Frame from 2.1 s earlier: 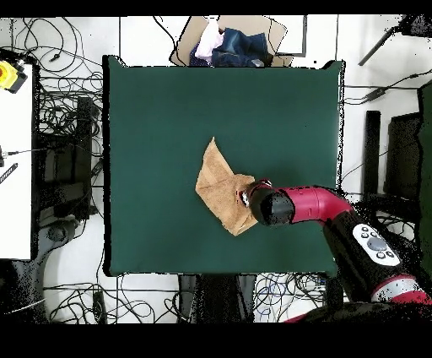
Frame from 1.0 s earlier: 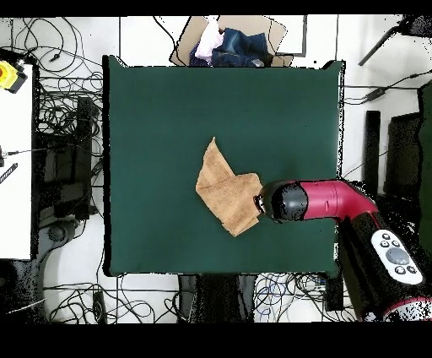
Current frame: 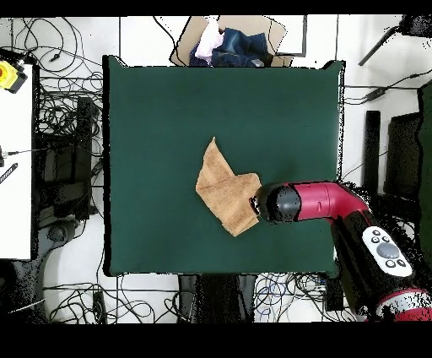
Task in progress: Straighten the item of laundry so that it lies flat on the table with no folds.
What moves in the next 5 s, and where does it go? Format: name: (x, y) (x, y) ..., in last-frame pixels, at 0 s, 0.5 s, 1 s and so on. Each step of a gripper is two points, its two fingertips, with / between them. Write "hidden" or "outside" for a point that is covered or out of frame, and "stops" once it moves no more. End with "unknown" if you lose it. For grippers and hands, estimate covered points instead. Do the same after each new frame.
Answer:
tan towel: (227, 192) (227, 192) (227, 192) (228, 192) (228, 191) (228, 191) (226, 192) (219, 194) (215, 197) stops
gripper: (256, 202)/(266, 195) (250, 204)/(259, 198) (250, 204)/(259, 197) (250, 204)/(259, 197) (256, 199)/(256, 199) (256, 199)/(256, 199) (255, 200)/(255, 200) (236, 201)/(236, 201) (208, 209)/(208, 209) (212, 219)/(212, 219) (228, 220)/(228, 220)

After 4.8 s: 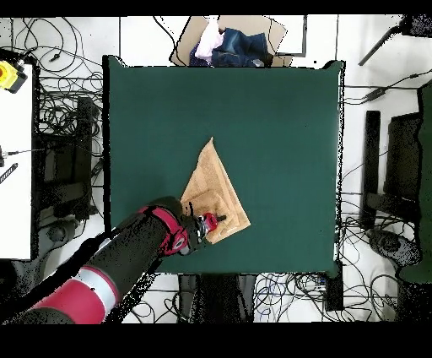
tan towel: (214, 199) (215, 199) (213, 199) (213, 200) (213, 200) (212, 201) (211, 204) (210, 206) (211, 210) stops
gripper: (222, 219)/(222, 219) (228, 221)/(228, 221) (213, 227)/(213, 227) (208, 237)/(208, 237) (208, 239)/(208, 239) (206, 244)/(206, 244) (195, 257)/(195, 257) (188, 261)/(188, 261) (197, 268)/(197, 268) (203, 269)/(203, 269) (203, 268)/(204, 265)

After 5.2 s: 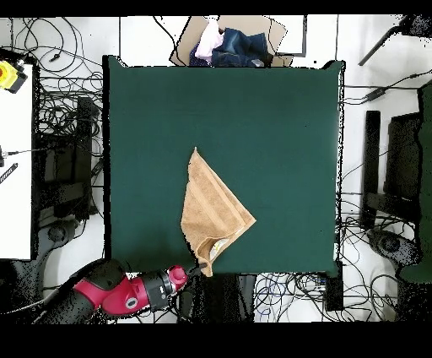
gripper: (203, 268)/(205, 265) (203, 268)/(205, 265) (203, 267)/(206, 264) (197, 264)/(204, 263) (179, 265)/(191, 266) (174, 252)/(187, 253) (208, 242)/(219, 240) (213, 239)/(224, 236) (214, 239)/(224, 235) (215, 238)/(219, 237) (216, 237)/(216, 237)

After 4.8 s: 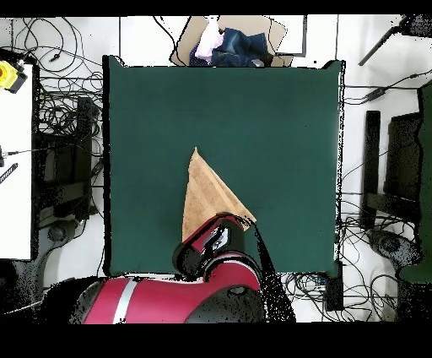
gripper: (216, 237)/(216, 237) (216, 237)/(216, 237) (216, 237)/(216, 237) (219, 235)/(219, 235) (224, 232)/(224, 232) (222, 232)/(222, 232) (211, 230)/(211, 230) (197, 233)/(197, 233) (194, 235)/(194, 235) (192, 238)/(192, 238) (179, 247)/(179, 247)

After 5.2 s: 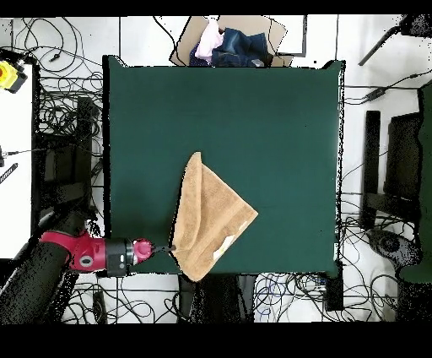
tan towel: (209, 217) (205, 218) (201, 218) (200, 217) (194, 218) (186, 218) stops
gripper: (176, 247)/(176, 247) (161, 242)/(161, 242) (154, 234)/(154, 234) (151, 234)/(151, 234) (141, 232)/(141, 232) (132, 231)/(132, 231) (129, 229)/(128, 228) (129, 230)/(127, 228) (133, 226)/(132, 224) (164, 178)/(169, 176) (220, 159)/(229, 157)

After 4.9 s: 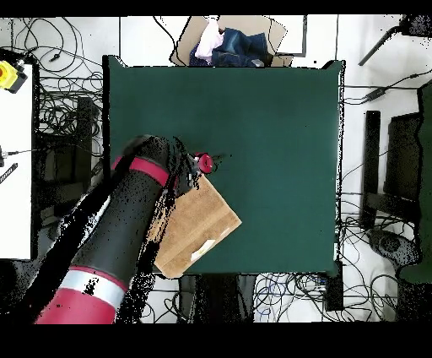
gripper: (213, 157)/(221, 154) (256, 184)/(268, 185) (238, 199)/(250, 199) (214, 196)/(225, 193) (208, 201)/(220, 200) (208, 204)/(220, 203) (205, 206)/(217, 205) (198, 220)/(209, 218) (200, 228)/(210, 226) stops

